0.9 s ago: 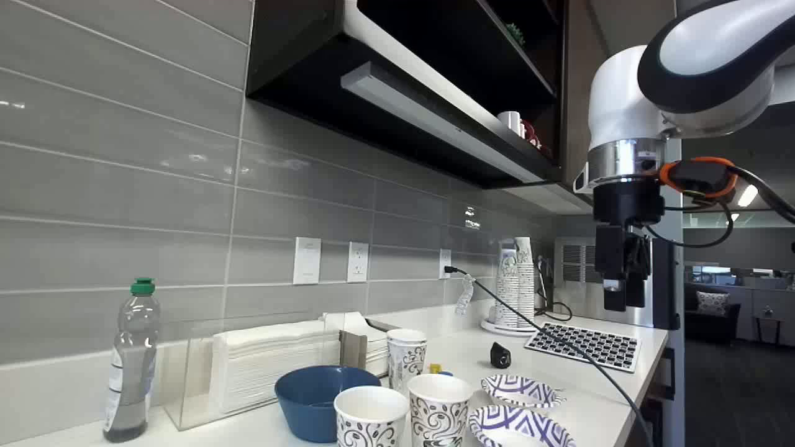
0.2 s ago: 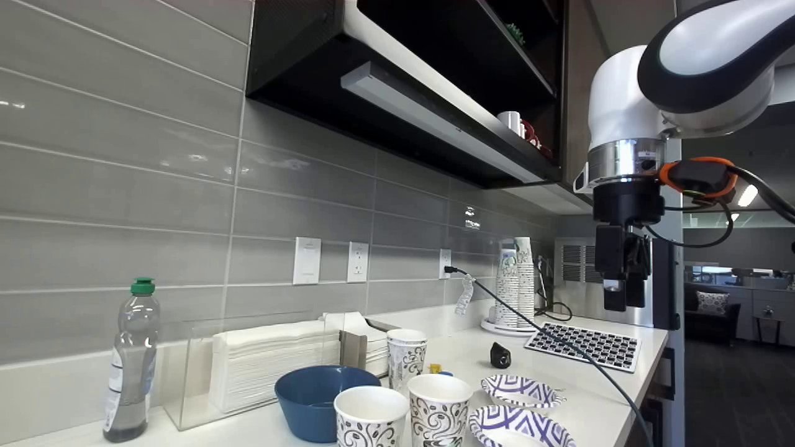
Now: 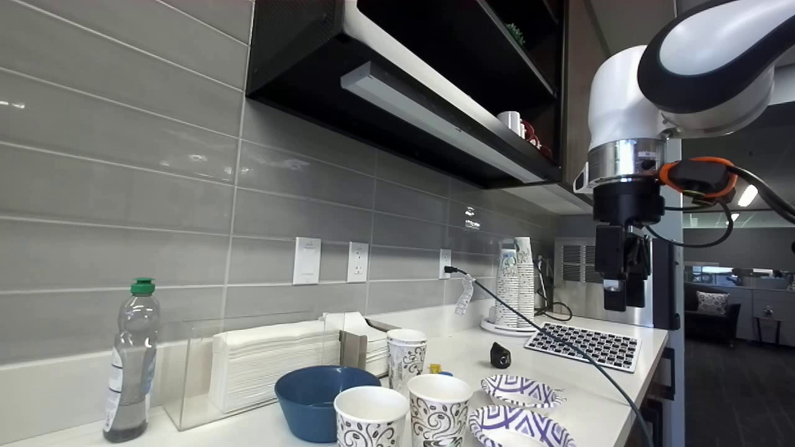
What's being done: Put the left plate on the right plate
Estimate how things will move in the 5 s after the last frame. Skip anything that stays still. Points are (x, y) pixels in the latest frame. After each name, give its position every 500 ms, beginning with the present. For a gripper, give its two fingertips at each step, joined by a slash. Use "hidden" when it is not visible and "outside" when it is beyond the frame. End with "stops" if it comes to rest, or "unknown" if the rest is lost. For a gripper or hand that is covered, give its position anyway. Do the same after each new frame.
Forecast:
purple patterned paper plate: (522, 436) (522, 436) (522, 436) (522, 436) (522, 436) (522, 436) (522, 436) (524, 436) (531, 436) (537, 433) (543, 428)
gripper: (634, 305)/(615, 310) (634, 305)/(615, 310) (631, 341)/(605, 343) (604, 392)/(571, 395) (592, 410)/(558, 415) (592, 425)/(557, 432) (568, 423)/(539, 428) (556, 429)/(546, 431) (555, 424)/(553, 424) (561, 424)/(559, 424) (568, 413)/(566, 413)

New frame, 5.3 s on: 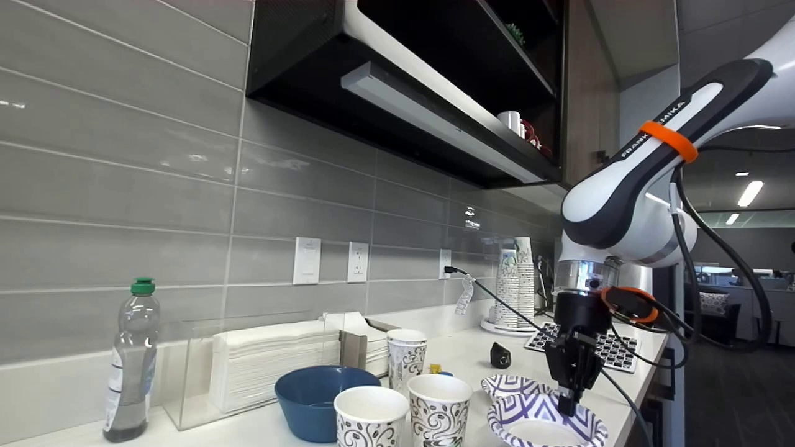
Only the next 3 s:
purple patterned paper plate: (547, 427) (530, 378) (527, 358) (526, 366) (522, 377) (519, 385) (515, 392)
gripper: (569, 414)/(567, 414) (551, 367)/(549, 367) (553, 350)/(551, 349) (553, 366)/(551, 365) (550, 375)/(548, 374) (553, 376)/(539, 370) (559, 353)/(526, 341)

